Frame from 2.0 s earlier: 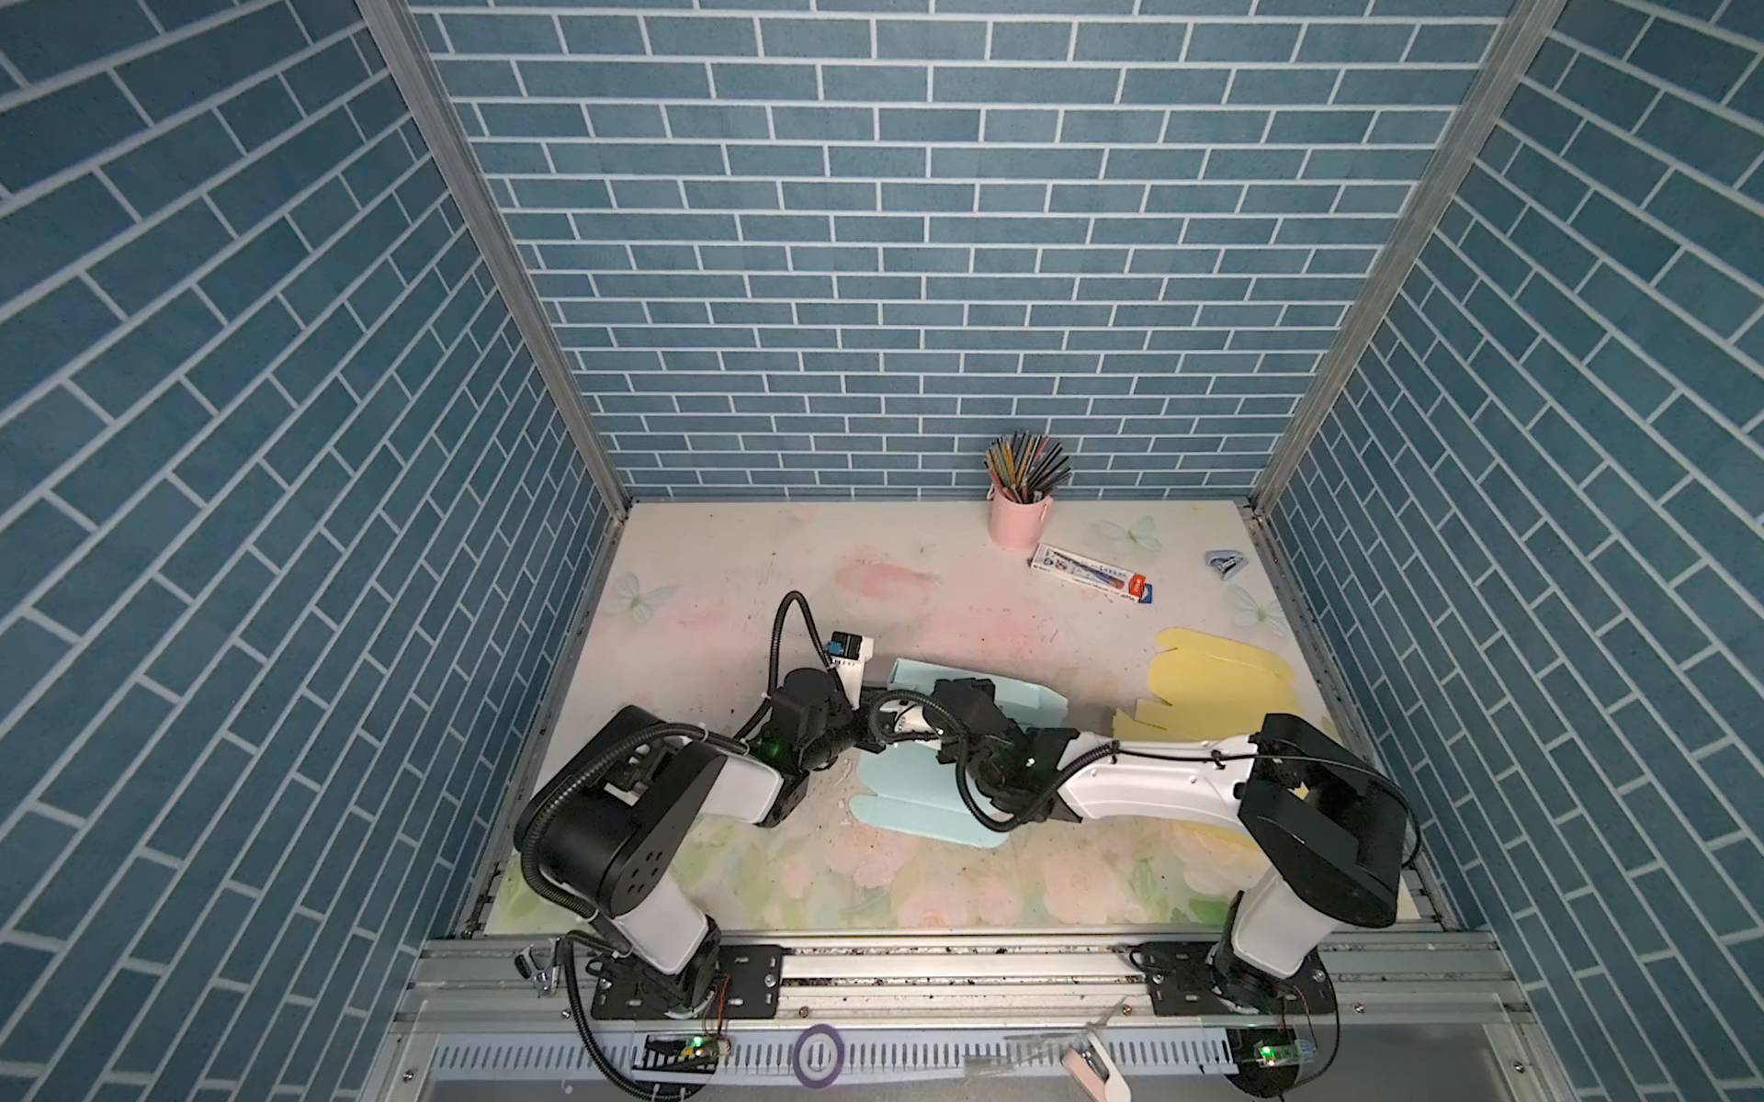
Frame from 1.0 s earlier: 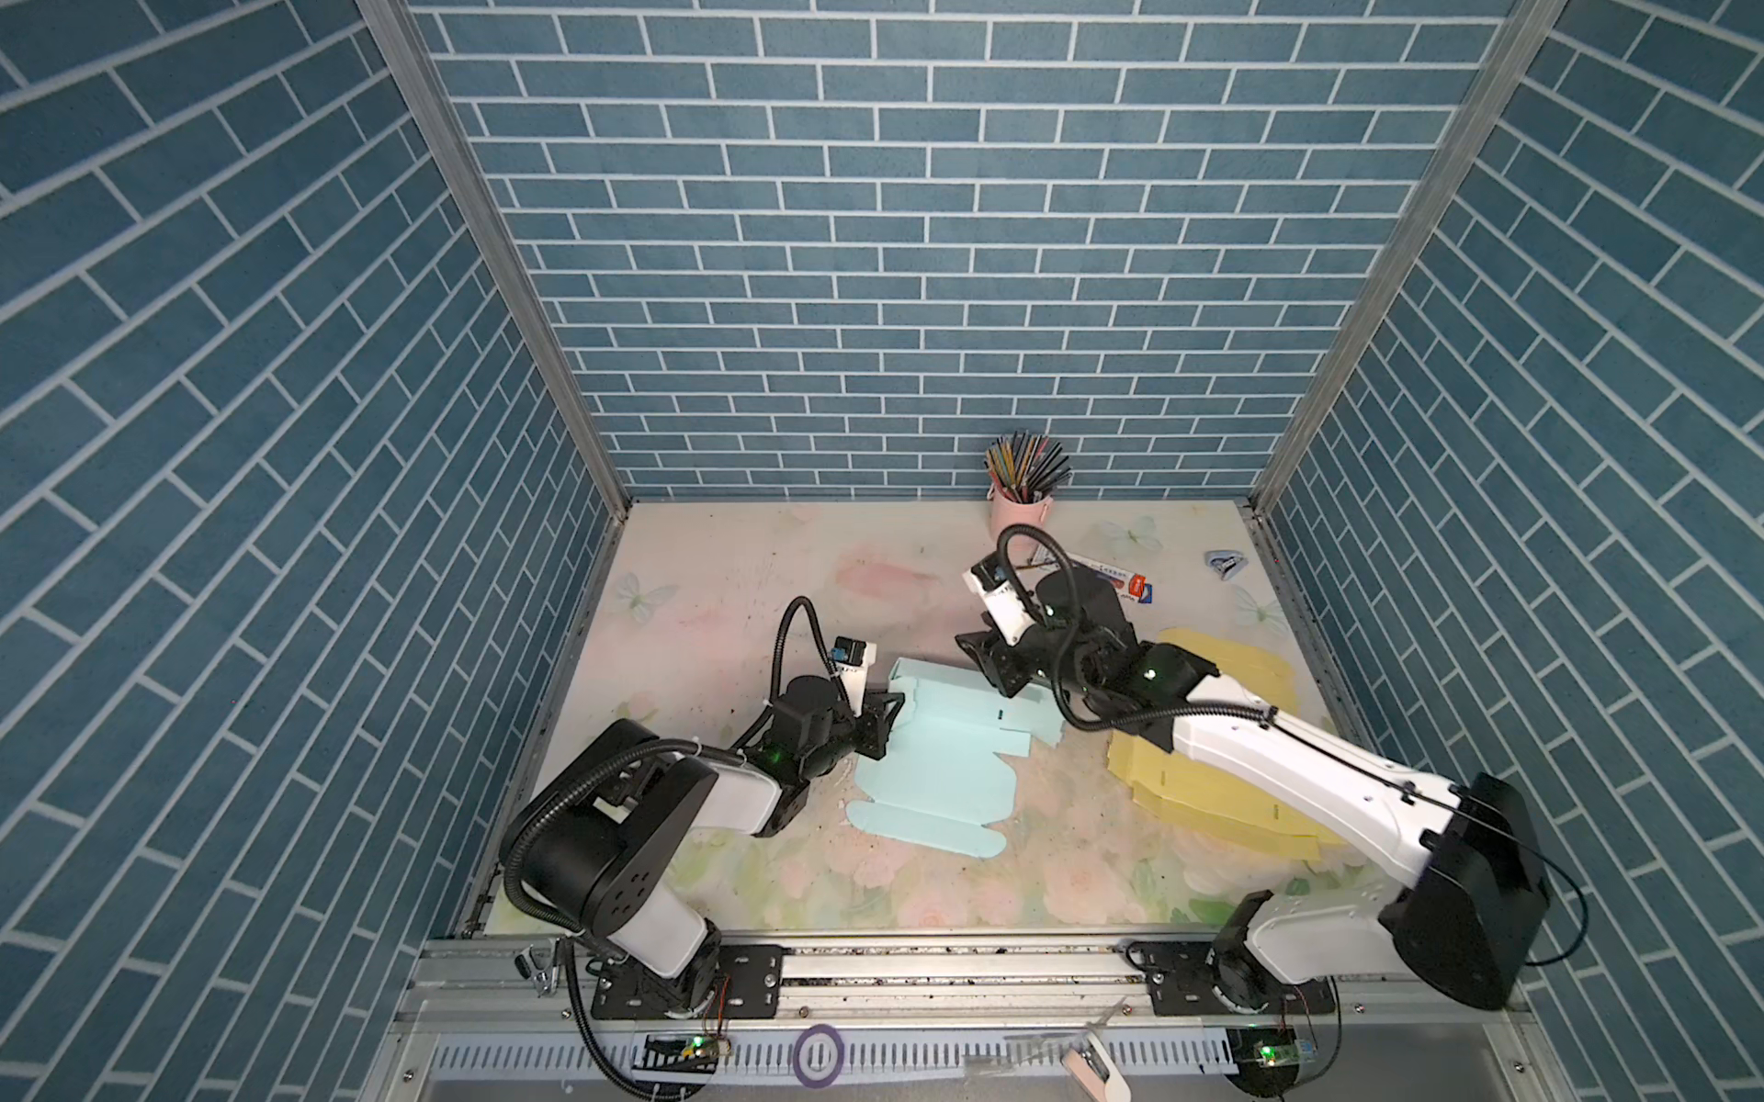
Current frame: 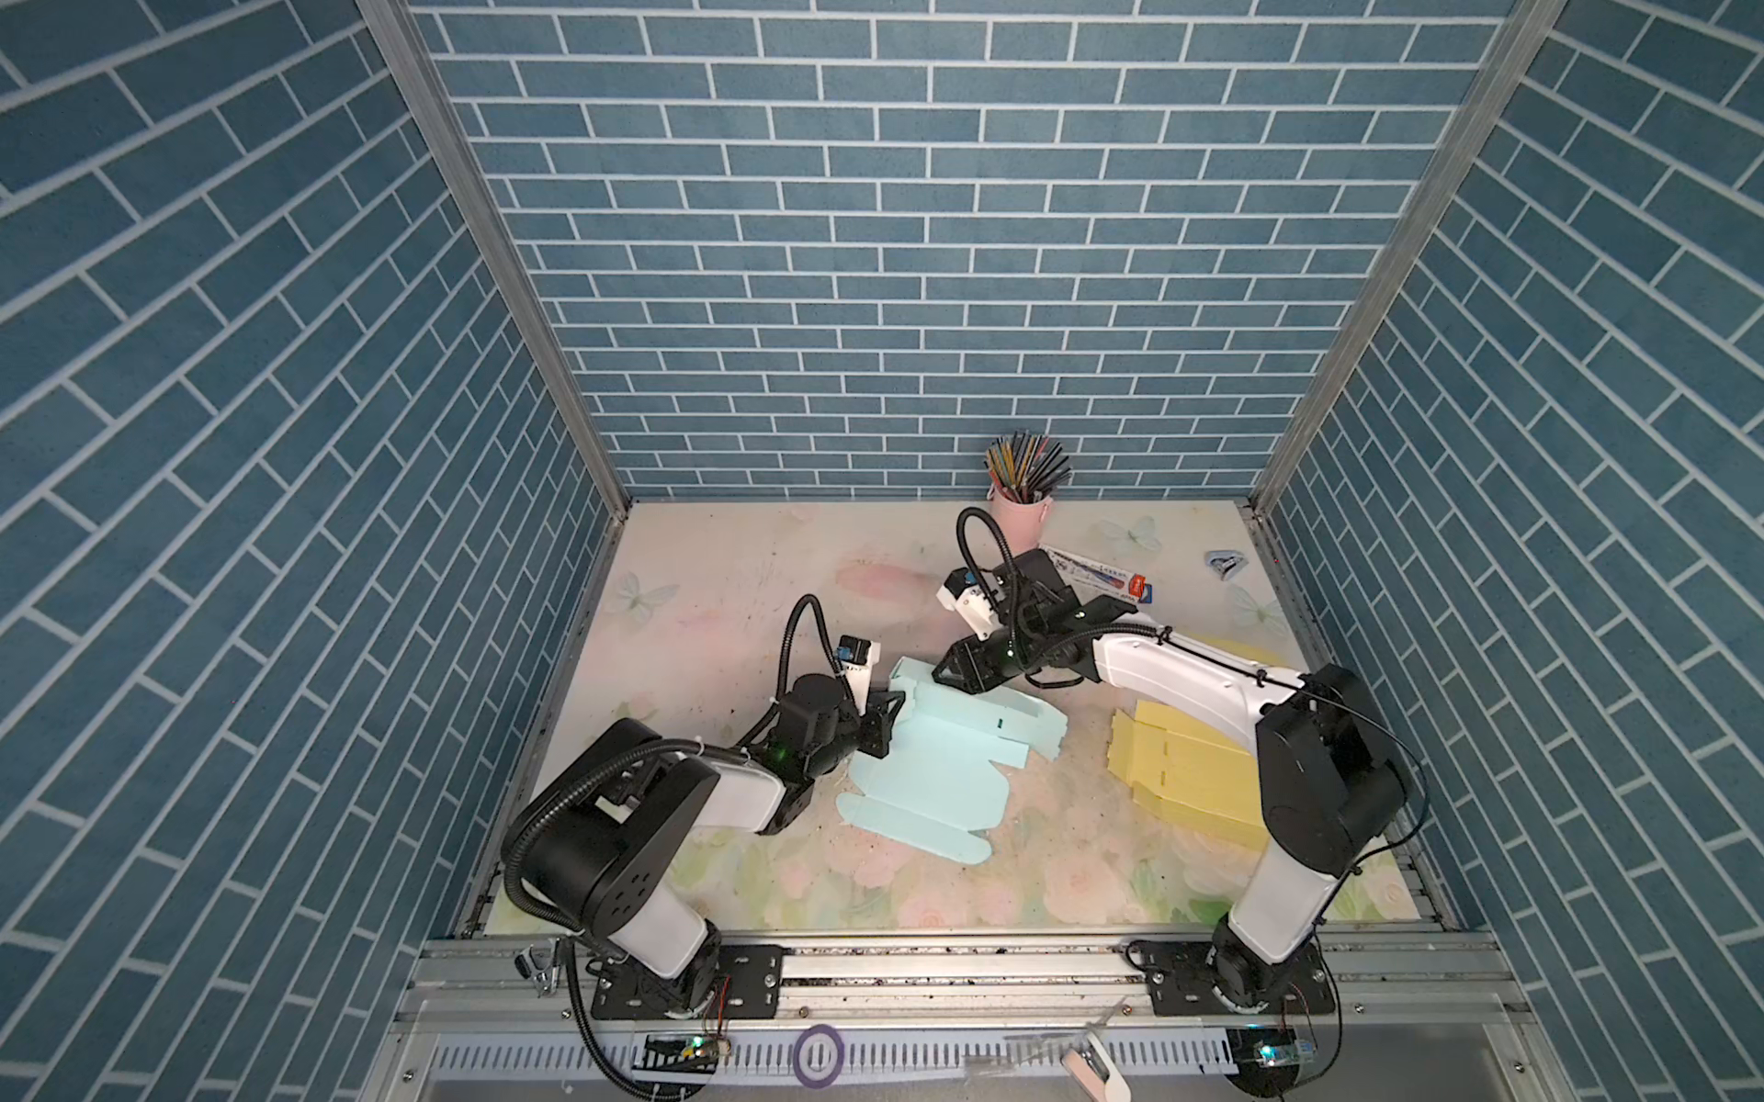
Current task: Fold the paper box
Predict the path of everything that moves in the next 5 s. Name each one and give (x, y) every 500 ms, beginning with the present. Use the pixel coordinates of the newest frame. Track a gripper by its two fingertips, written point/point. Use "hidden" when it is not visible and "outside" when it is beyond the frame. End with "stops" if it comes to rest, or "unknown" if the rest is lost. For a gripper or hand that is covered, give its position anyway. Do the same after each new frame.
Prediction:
robot's right gripper: (934, 678)/(949, 671) (926, 683)/(940, 679) (914, 692)/(927, 689) (913, 690)/(927, 688) (912, 690)/(925, 688) (907, 701)/(920, 699) (916, 721)/(930, 719) (924, 692)/(937, 691) (968, 632)/(983, 634) (946, 665)/(960, 667) (931, 683)/(945, 684)

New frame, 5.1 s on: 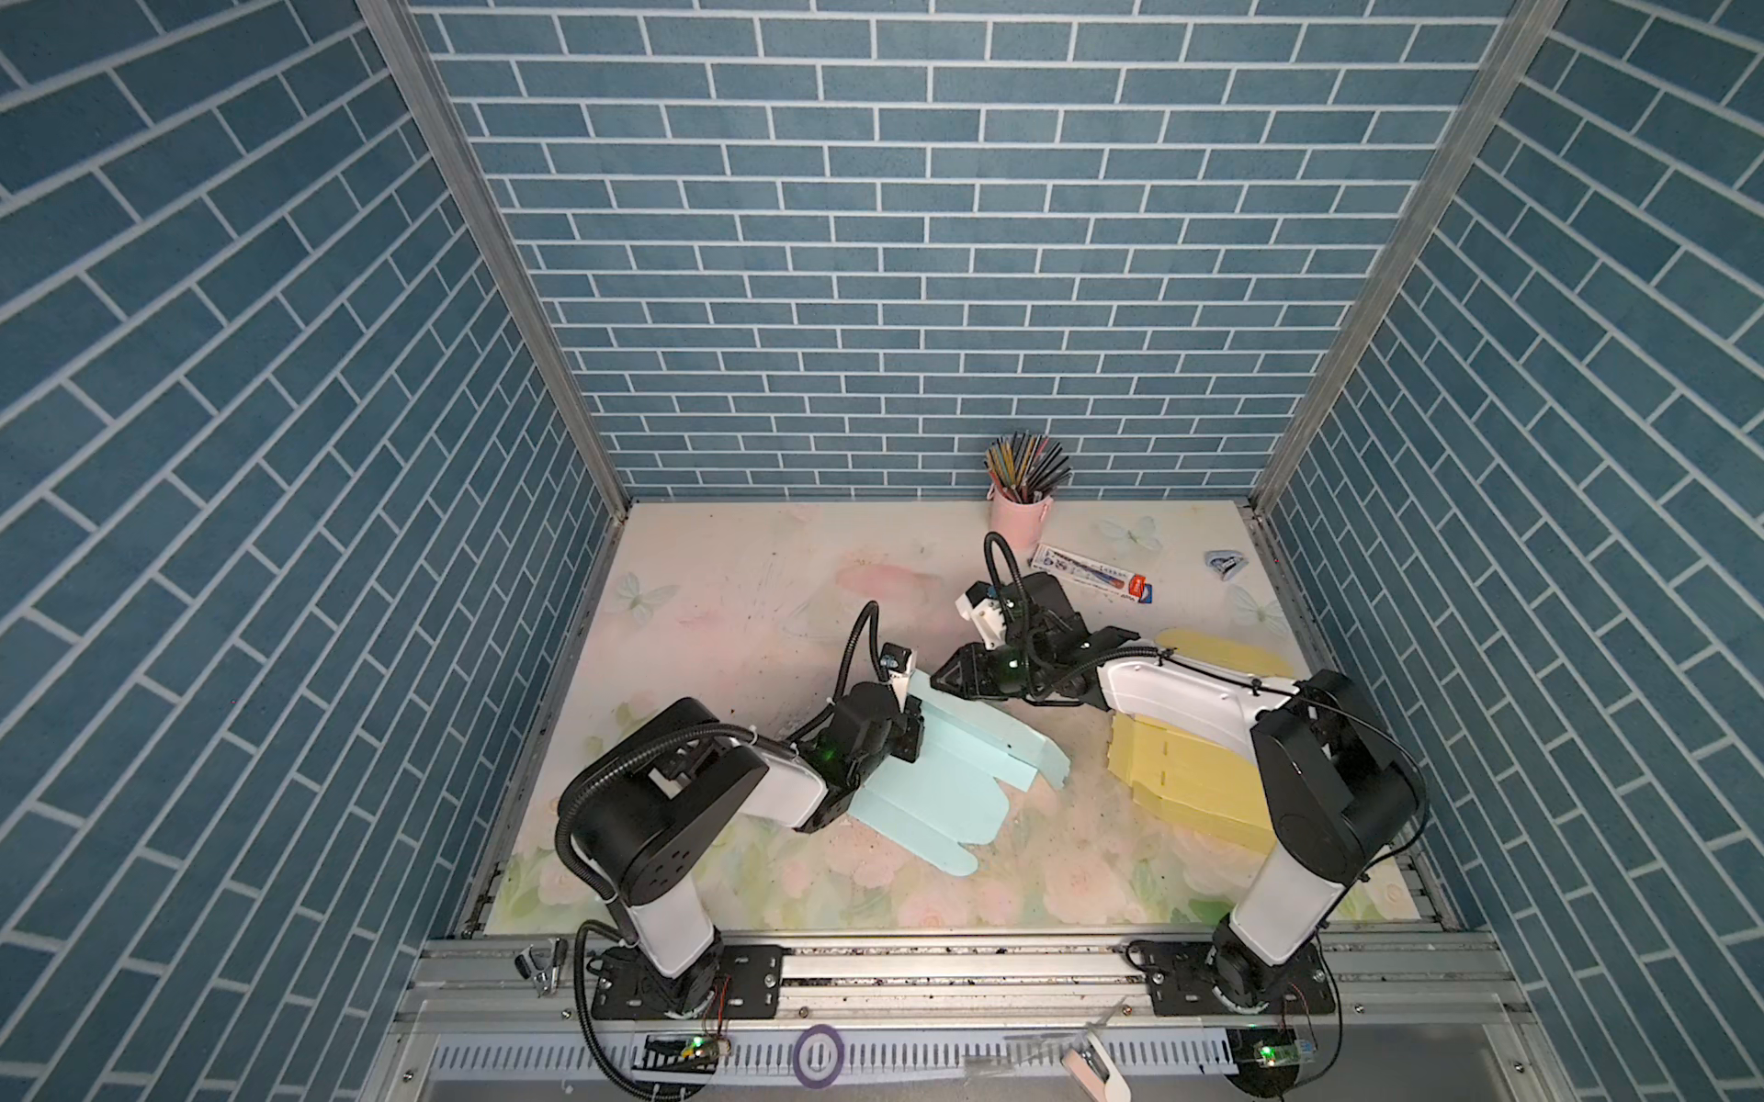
robot's right gripper: (931, 683)/(945, 684) (931, 684)/(944, 684) (925, 691)/(939, 691) (935, 697)/(948, 698) (944, 695)/(958, 696) (951, 697)/(965, 698) (957, 699)/(970, 700) (957, 699)/(971, 700) (957, 699)/(970, 700) (958, 699)/(973, 701) (973, 659)/(992, 661)

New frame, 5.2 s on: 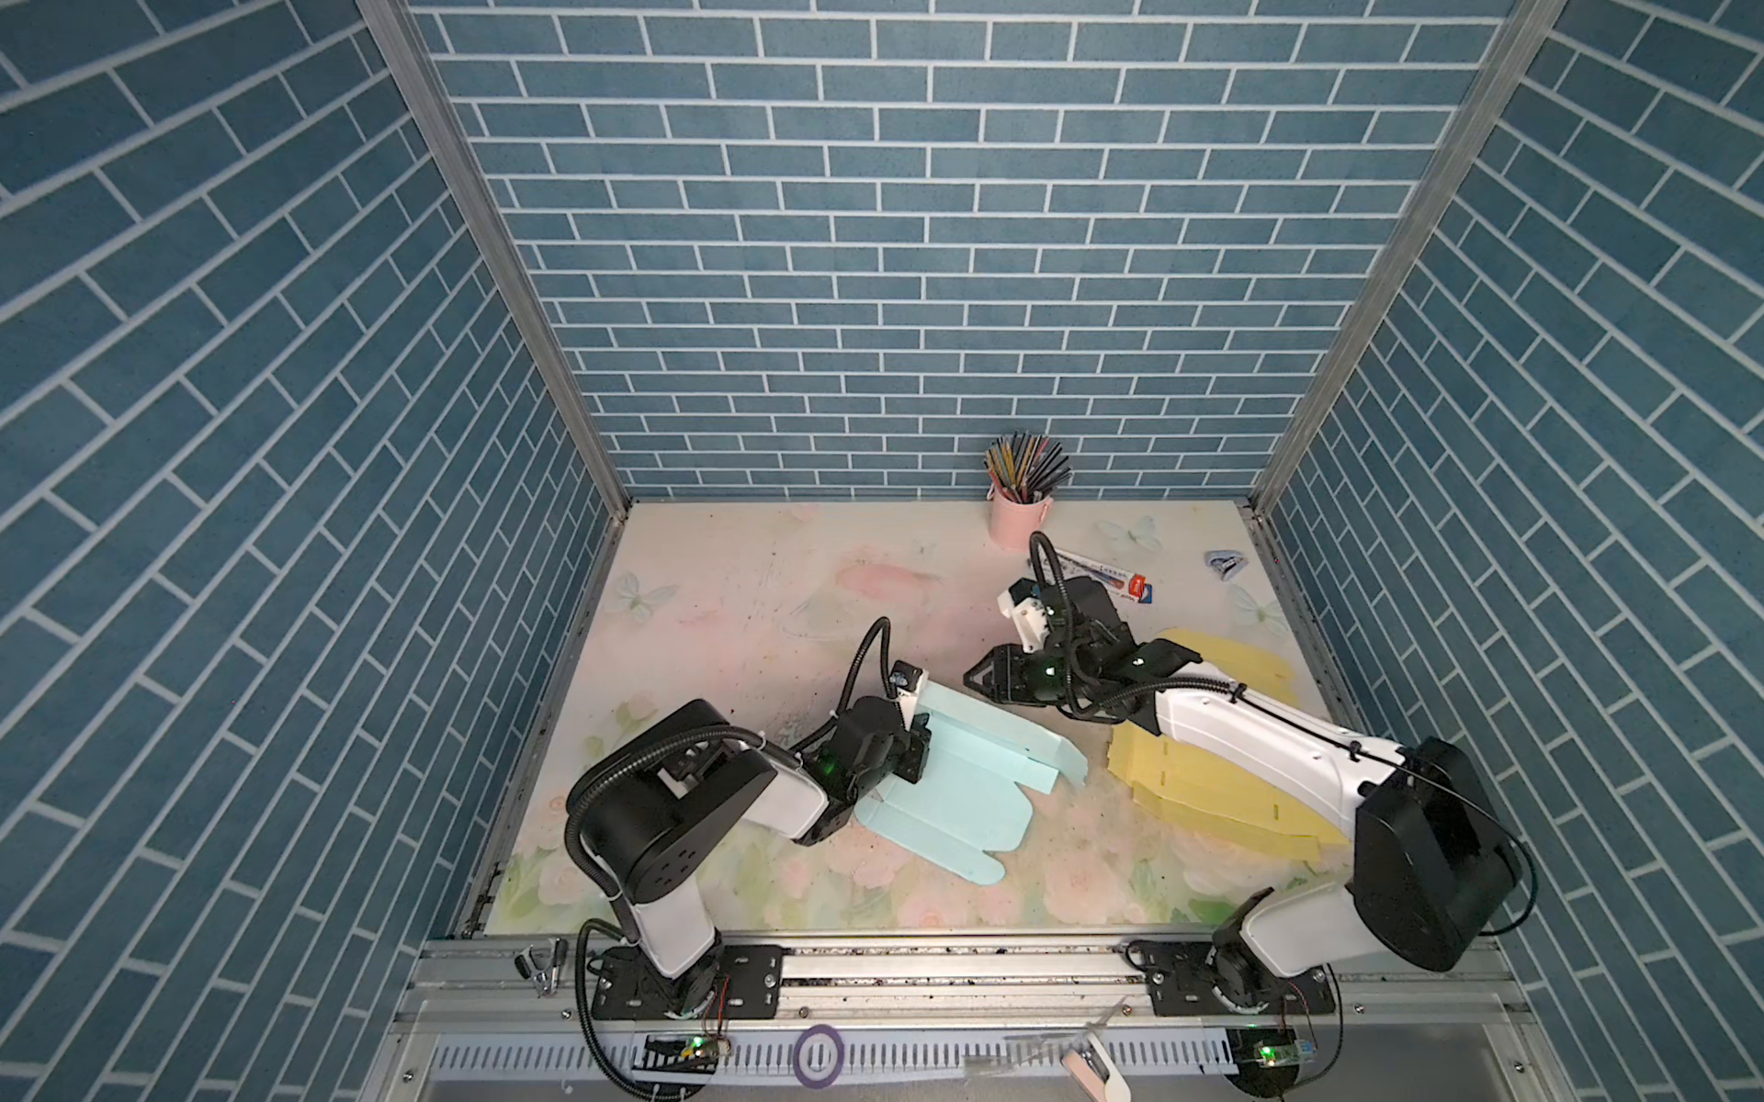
light blue paper box: (965, 777) (961, 780) (955, 782) (954, 782) (954, 758) (940, 736) (930, 731) (929, 732) (916, 698) (918, 675) (931, 673)
robot's left gripper: (923, 716)/(926, 717) (919, 711)/(928, 716) (914, 707)/(923, 711) (913, 707)/(916, 708) (902, 691)/(905, 692) (878, 658)/(881, 658) (866, 661)/(869, 662) (869, 662)/(872, 662) (839, 646)/(842, 646) (840, 624)/(842, 624) (861, 612)/(863, 612)
robot's right gripper: (966, 678)/(984, 680) (954, 701)/(970, 703) (951, 705)/(968, 706) (945, 702)/(961, 703) (976, 621)/(989, 619) (1024, 636)/(1026, 636) (1013, 659)/(1014, 659) (976, 660)/(977, 660) (993, 659)/(1013, 648) (1037, 662)/(1063, 652) (1009, 642)/(1025, 626)

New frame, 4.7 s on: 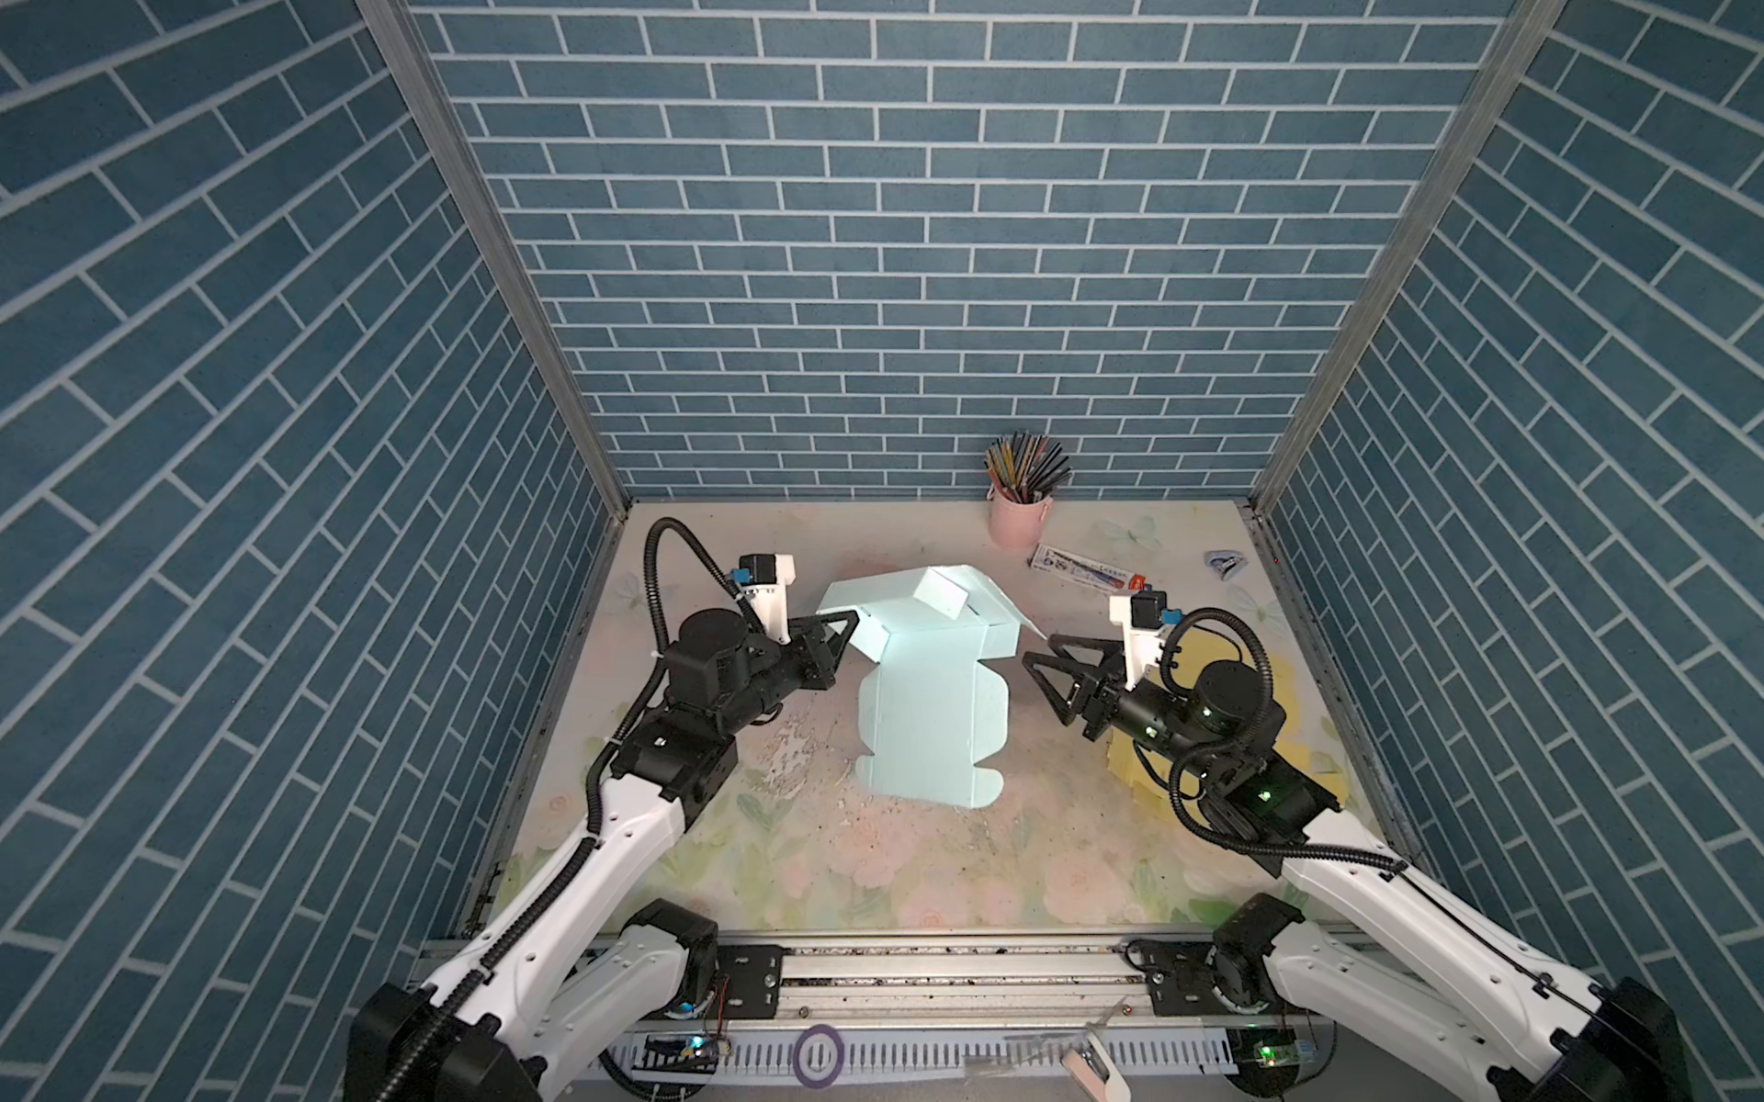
light blue paper box: (926, 675) (934, 672) (934, 674) (932, 673) (917, 695) (913, 715) (909, 730) (905, 727) (896, 715) stops
robot's left gripper: (853, 616)/(855, 616) (864, 613)/(866, 613) (864, 617)/(866, 617) (854, 619)/(856, 619) (843, 633)/(845, 633) (858, 635)/(860, 635) (864, 646)/(867, 646) (858, 647)/(860, 648) (840, 648)/(842, 648) stops
robot's right gripper: (1027, 655)/(1050, 640) (1002, 637)/(1016, 620) (980, 624)/(993, 609) (976, 621)/(992, 612) (1018, 656)/(1038, 632) (1019, 659)/(1035, 631) (1002, 688)/(1011, 660) (962, 695)/(971, 671) (946, 671)/(965, 654) (933, 651)/(951, 641) (928, 642)/(945, 634)

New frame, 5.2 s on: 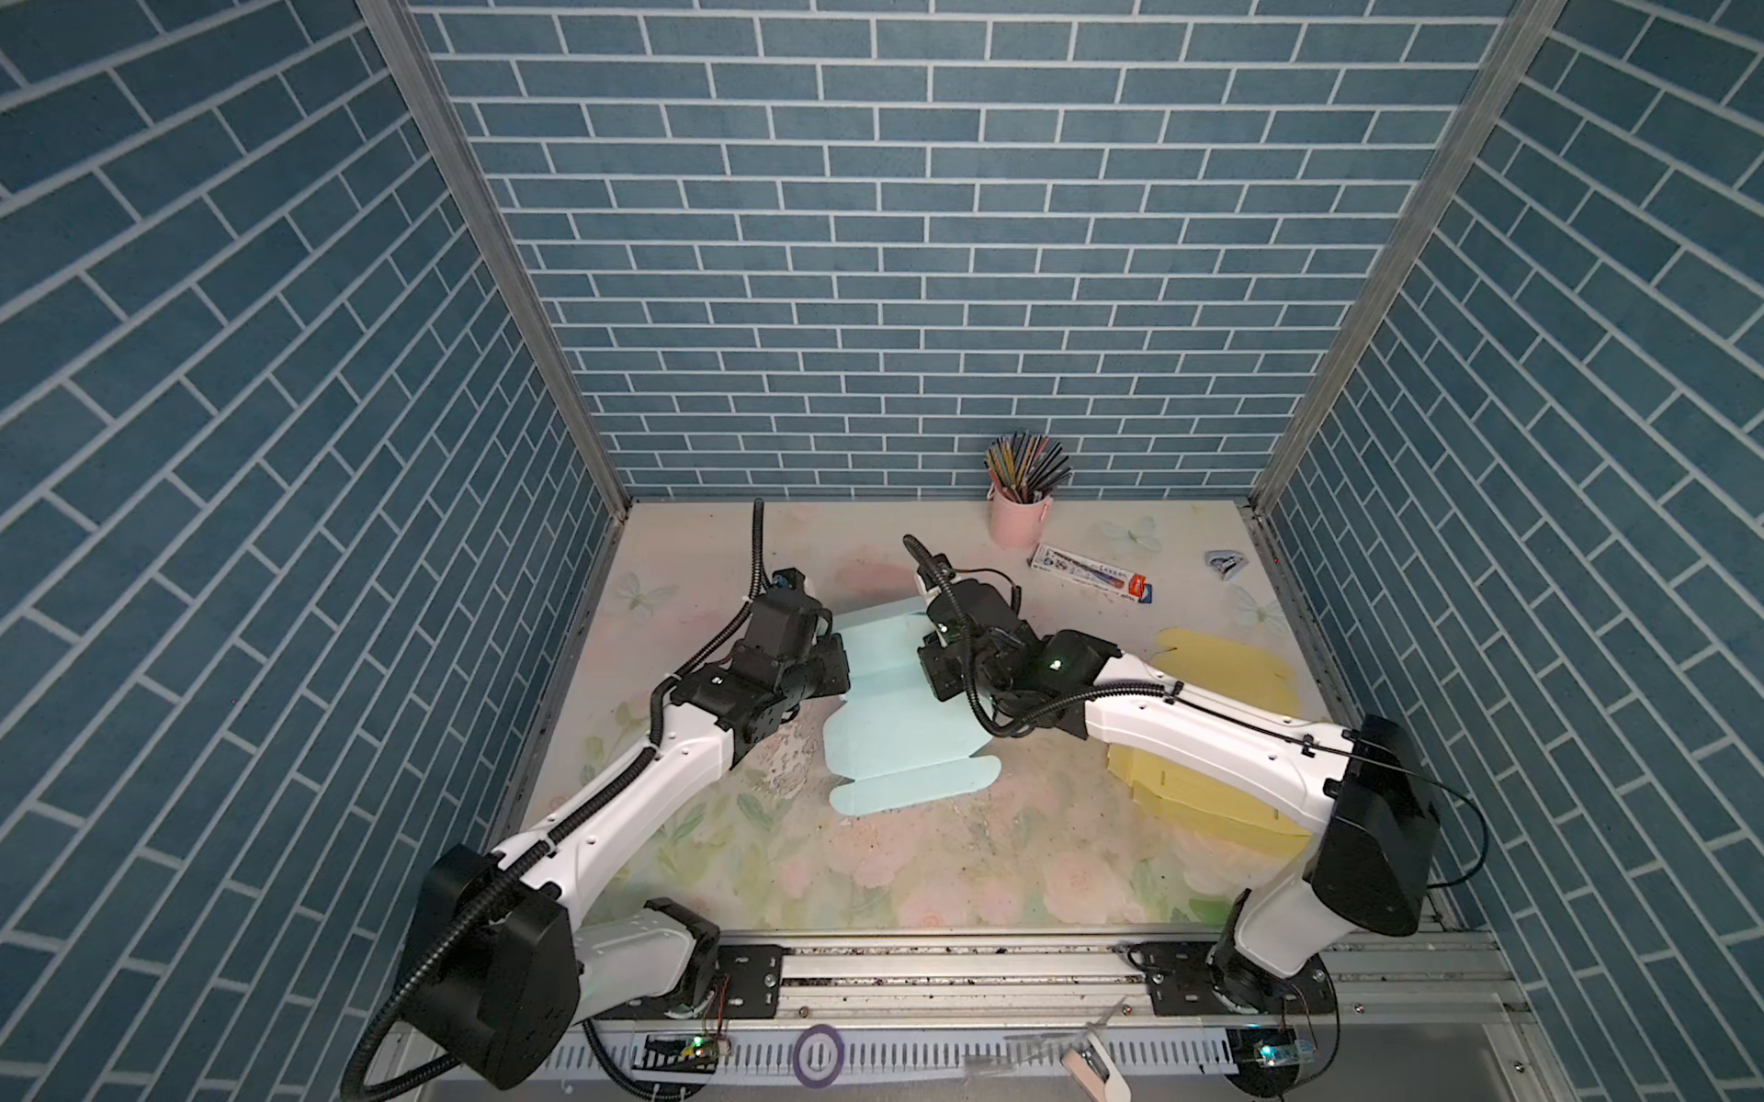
light blue paper box: (899, 705) (904, 705) (904, 705) (904, 708) (903, 708) (901, 709) (901, 711) (901, 713) (895, 730) (894, 759) (904, 780)
robot's left gripper: (834, 654)/(837, 653) (837, 655)/(840, 654) (837, 655)/(840, 654) (833, 659)/(836, 658) (830, 661)/(833, 661) (826, 664)/(829, 663) (828, 664)/(831, 663) (833, 664)/(835, 663) (831, 667)/(833, 667) (842, 688)/(844, 689) (886, 691)/(888, 692)
robot's right gripper: (927, 642)/(945, 633) (925, 637)/(949, 625) (932, 628)/(946, 621) (932, 624)/(942, 619) (929, 620)/(938, 616) (927, 615)/(931, 614) (921, 626)/(939, 618) (924, 626)/(964, 612) (977, 602)/(1020, 590) (994, 634)/(1028, 628) (1014, 641)/(1046, 640)

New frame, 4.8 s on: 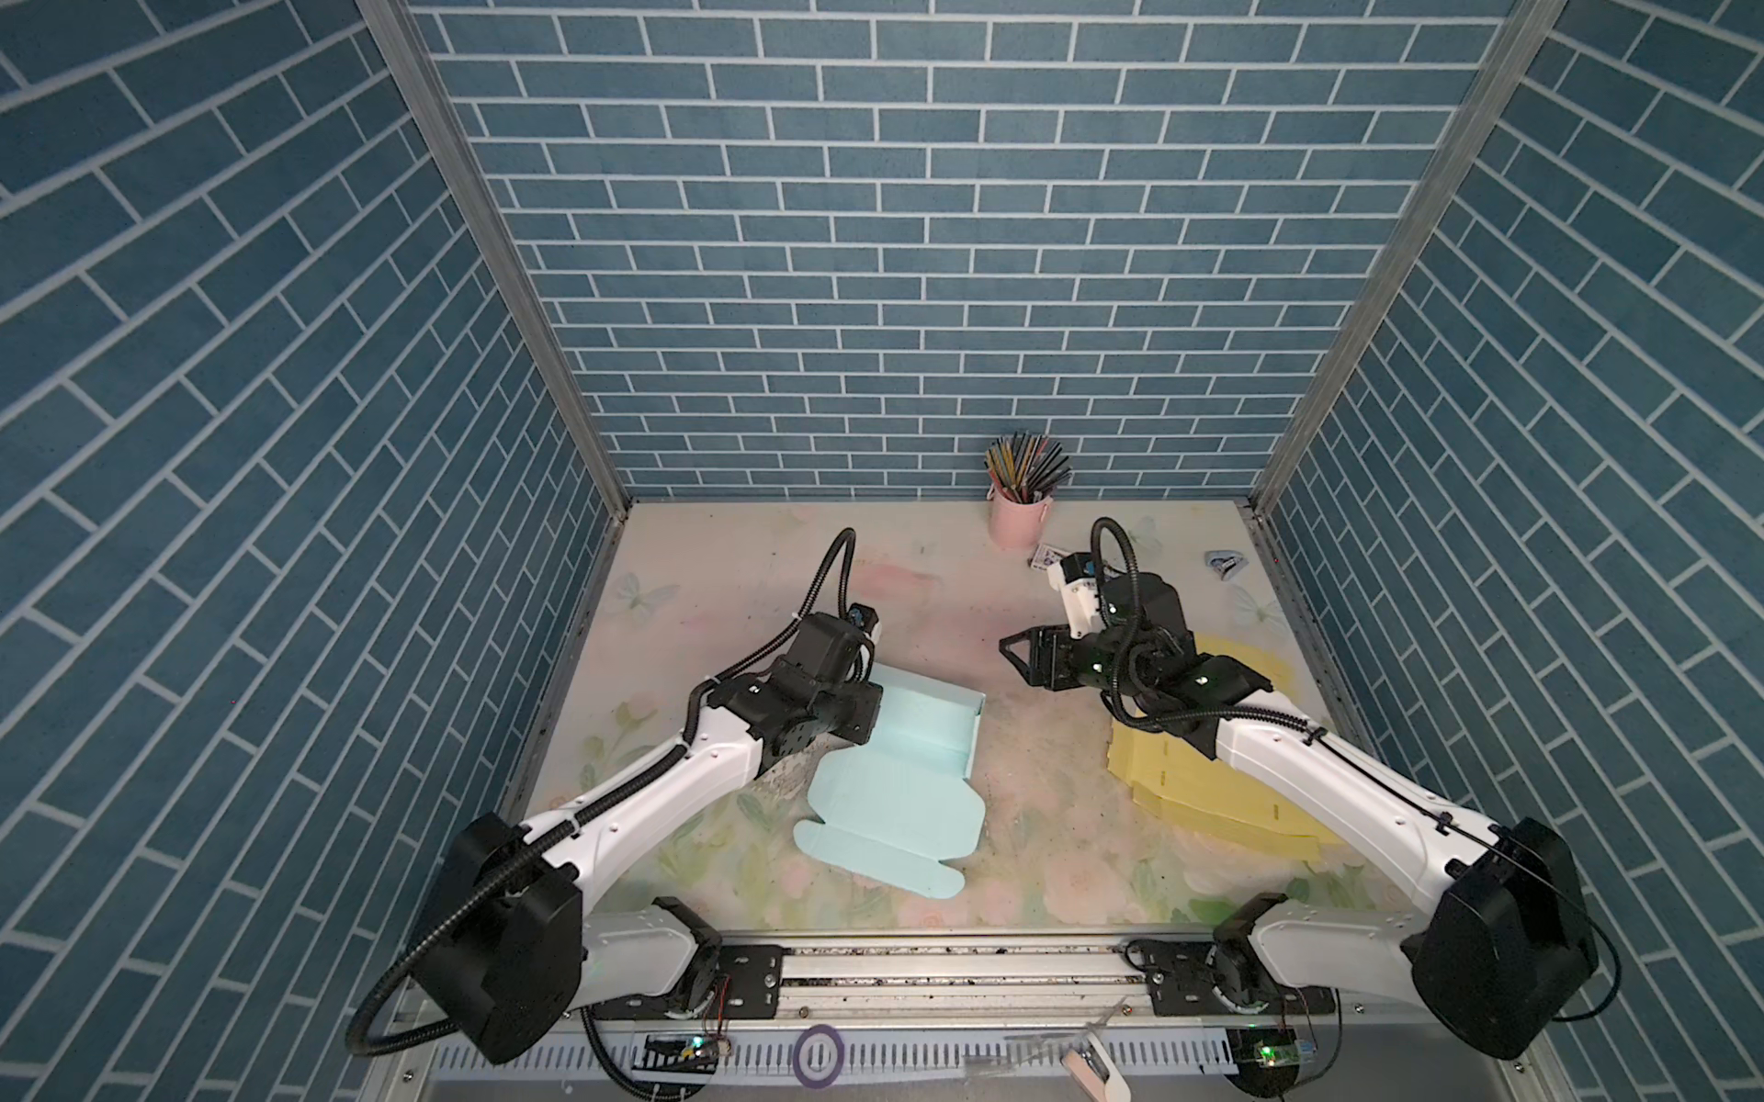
light blue paper box: (899, 777) (909, 783) (902, 788) (914, 765) (923, 750) (923, 747) (923, 747) (925, 751) (928, 752) (933, 750) (943, 752)
robot's left gripper: (865, 696)/(868, 697) (880, 708)/(882, 709) (875, 718)/(878, 719) (883, 714)/(886, 716) (875, 713)/(888, 721) (854, 647)/(905, 673) (804, 686)/(878, 704) (836, 744)/(908, 747) (849, 758)/(901, 756) (855, 760)/(886, 758) (868, 749)/(888, 748)
robot's right gripper: (1003, 643)/(1036, 640) (1025, 656)/(1056, 657) (1037, 667)/(1066, 670) (1050, 658)/(1078, 661) stops

